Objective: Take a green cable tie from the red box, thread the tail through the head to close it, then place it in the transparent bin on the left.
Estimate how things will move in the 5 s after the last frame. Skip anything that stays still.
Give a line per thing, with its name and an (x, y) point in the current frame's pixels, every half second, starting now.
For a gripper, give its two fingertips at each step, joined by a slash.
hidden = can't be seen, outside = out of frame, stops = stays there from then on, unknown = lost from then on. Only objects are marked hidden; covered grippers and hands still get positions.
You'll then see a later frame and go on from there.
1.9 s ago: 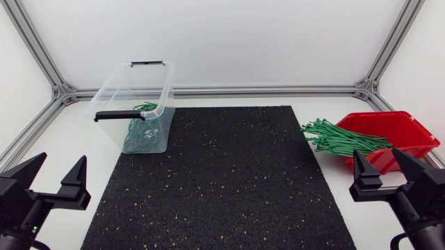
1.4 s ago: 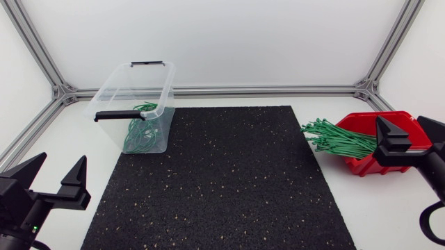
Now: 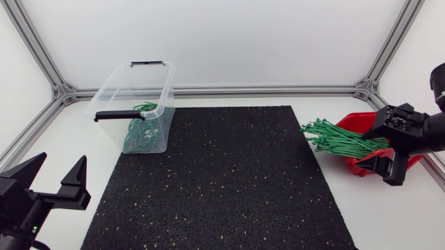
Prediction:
green cable tie: (356, 151) (356, 151) (356, 151) (356, 151) (356, 151) (358, 147) (362, 141) (353, 119) (324, 90) (279, 102) (227, 142)
robot's right gripper: (353, 167)/(361, 139) (345, 171)/(345, 148) (340, 170)/(339, 155) (339, 165)/(338, 153) (338, 160)/(338, 152) (339, 158)/(339, 155) (340, 153)/(340, 152) (342, 103)/(342, 103) (305, 50)/(305, 50) (242, 70)/(242, 70) (202, 95)/(202, 95)

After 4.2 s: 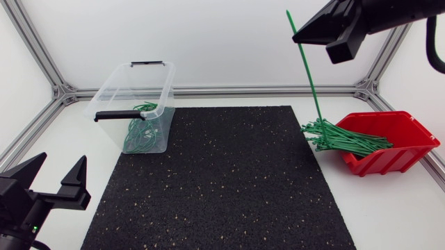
green cable tie: (309, 78) (258, 118) (216, 154) (212, 170) (219, 175) (220, 181) (220, 184) (220, 184) (220, 184) hidden hidden
robot's right gripper: (288, 41)/(288, 41) (221, 84)/(221, 84) (197, 110)/(197, 110) (198, 126)/(198, 126) (213, 127)/(215, 127) (226, 130)/(235, 123) (232, 160)/(242, 135) (228, 192)/(221, 162) (235, 206)/(214, 185) (237, 213)/(212, 198) (225, 212)/(208, 205)

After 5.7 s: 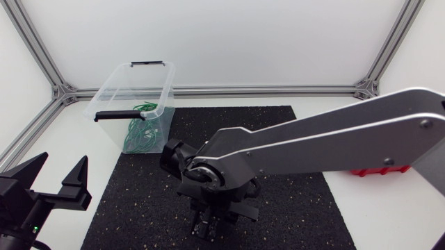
green cable tie: hidden hidden hidden hidden hidden (236, 187) (237, 191) (237, 192) (233, 179) (222, 160) (216, 148)
robot's left gripper: (49, 154)/(91, 158) (50, 153)/(92, 158) (50, 153)/(92, 158) (50, 153)/(92, 158) (55, 153)/(97, 159) (64, 153)/(103, 161) (85, 151)/(115, 166) (122, 161)/(140, 182) (135, 154)/(148, 174) (165, 126)/(170, 146) (171, 114)/(175, 138)
robot's right gripper: (221, 219)/(209, 214) (222, 217)/(212, 214) (221, 217)/(218, 216) (220, 215)/(219, 214) (210, 212)/(210, 211) (203, 201)/(202, 201) (202, 200)/(202, 199) (199, 198)/(199, 198) (198, 171)/(198, 171) (189, 146)/(189, 145) (188, 131)/(188, 131)

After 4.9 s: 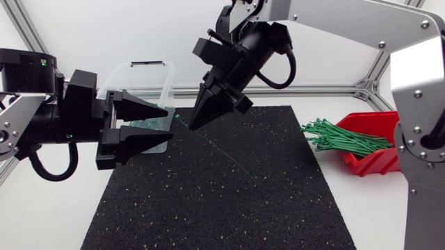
green cable tie: (217, 148) (214, 148) (213, 147) (212, 146) (212, 146) (210, 145) (207, 143) (205, 142) stops
robot's left gripper: (169, 114)/(174, 138) (181, 121)/(183, 143) (182, 116)/(183, 134) (181, 116)/(181, 129) (182, 118)/(182, 126) (182, 120)/(182, 122) (181, 118)/(181, 118) (180, 115)/(180, 116) stops
robot's right gripper: (189, 131)/(188, 131) (185, 130)/(185, 130) (184, 131)/(183, 131) (183, 124)/(183, 124) (183, 125)/(183, 125) (183, 125)/(183, 125) (190, 126)/(186, 120) (195, 135)/(192, 126) (199, 124)/(197, 114) (192, 137)/(190, 124) (186, 130)/(185, 122)

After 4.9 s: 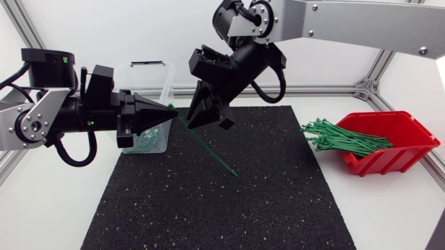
green cable tie: (202, 142) (202, 140) (200, 141) (197, 138) (196, 132) (195, 133) (195, 132) (190, 134) stops
robot's left gripper: (179, 115)/(179, 115) (178, 111)/(178, 111) (177, 104)/(178, 107) (178, 94)/(179, 97) (179, 93)/(180, 95) (179, 92)/(181, 94) (181, 93)/(181, 93) (175, 92)/(175, 92) (179, 99)/(179, 99) (185, 90)/(185, 90) (193, 89)/(193, 89)
robot's right gripper: (186, 129)/(185, 120) (180, 125)/(180, 123) (179, 125)/(179, 125) (178, 117)/(178, 117) (179, 110)/(179, 110) (178, 111)/(178, 111) (178, 110)/(178, 110) (185, 110)/(186, 102) (204, 126)/(207, 109) (220, 142)/(225, 120) (230, 153)/(234, 129)

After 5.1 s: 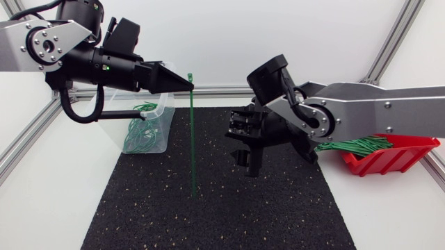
green cable tie: (193, 137) (195, 144) (196, 146) (195, 139) (194, 140) stops
robot's left gripper: (194, 90)/(194, 90) (196, 96)/(196, 96) (204, 93)/(204, 93) (200, 91)/(200, 91) (200, 96)/(200, 96) stops
robot's right gripper: (230, 155)/(234, 131) (231, 170)/(234, 144) (224, 168)/(225, 133) (208, 184)/(200, 151) (202, 188)/(188, 163) (199, 184)/(183, 162) (197, 189)/(180, 171) (192, 178)/(180, 166) (191, 181)/(185, 175) (188, 179)/(184, 175) (185, 177)/(185, 176)

